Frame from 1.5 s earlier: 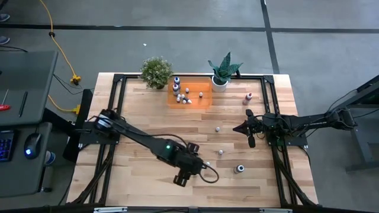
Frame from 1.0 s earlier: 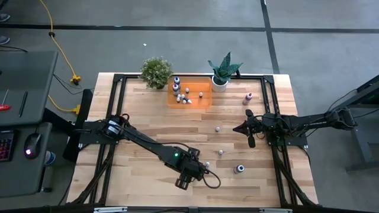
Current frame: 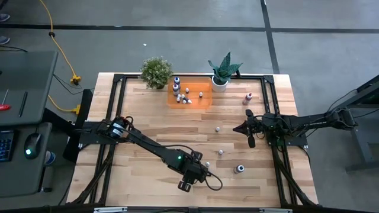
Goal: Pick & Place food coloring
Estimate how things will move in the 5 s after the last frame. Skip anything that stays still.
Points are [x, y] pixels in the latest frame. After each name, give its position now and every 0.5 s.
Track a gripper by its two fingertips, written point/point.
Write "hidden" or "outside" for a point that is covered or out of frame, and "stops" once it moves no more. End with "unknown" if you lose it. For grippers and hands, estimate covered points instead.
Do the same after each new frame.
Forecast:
small food coloring bottle with white cap: hidden hidden hidden hidden hidden hidden hidden [169, 149] [181, 131] [187, 111] hidden
robot's left gripper: [198, 171]/[195, 178] [198, 172]/[195, 178] [198, 172]/[195, 178] [196, 174]/[195, 176] [196, 174]/[196, 175] [191, 171]/[190, 173] [174, 162]/[172, 163] [168, 145]/[167, 146] [182, 132]/[181, 133] [179, 94]/[180, 95] [178, 82]/[179, 82]

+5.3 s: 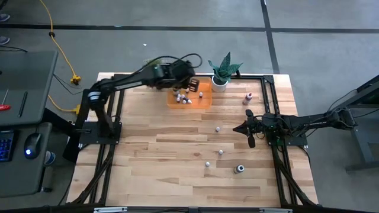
robot's left gripper: [186, 80]/[187, 80] [191, 92]/[192, 93] [193, 97]/[194, 98] [195, 100]/[196, 101] [196, 101]/[198, 102] [196, 100]/[199, 102] [195, 97]/[200, 100] [203, 89]/[208, 93] [213, 112]/[214, 119] [205, 140]/[203, 147] [201, 146]/[199, 153]

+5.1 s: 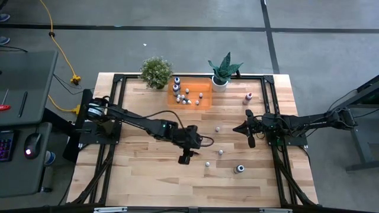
small food coloring bottle with white cap: [207, 164] [207, 164] [207, 164] [207, 164] [207, 164] [207, 164] [207, 164] [208, 164] [209, 163] [212, 155] [208, 145]
robot's left gripper: [200, 147]/[199, 155] [201, 157]/[198, 164] [204, 156]/[200, 166] [209, 157]/[205, 167] [210, 160]/[206, 170] [212, 160]/[208, 169] [211, 161]/[208, 168] [210, 163]/[209, 167] [210, 164]/[210, 166] [214, 154]/[214, 156] [211, 141]/[210, 142]

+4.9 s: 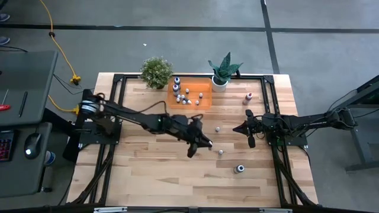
small food coloring bottle with white cap: [210, 145] [199, 144] [191, 137] [198, 89] hidden hidden hidden hidden hidden hidden hidden
robot's left gripper: [212, 144]/[212, 146] [202, 131]/[202, 134] [193, 137]/[191, 139] [199, 89]/[200, 91] [197, 77]/[199, 78] [196, 88]/[198, 88] [193, 93]/[194, 93] [194, 95]/[196, 96] [194, 96]/[196, 97] [193, 94]/[197, 95] [194, 87]/[199, 88]

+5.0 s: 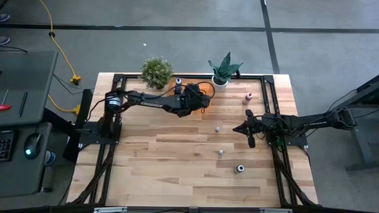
robot's left gripper: [194, 87]/[199, 88] [219, 101]/[221, 106] [224, 101]/[225, 107] [233, 96]/[233, 102] [243, 92]/[243, 98] [246, 93]/[247, 98] [244, 94]/[244, 99] [244, 94]/[245, 100] [245, 99]/[245, 105] [224, 122]/[223, 127] [222, 127]/[221, 132]

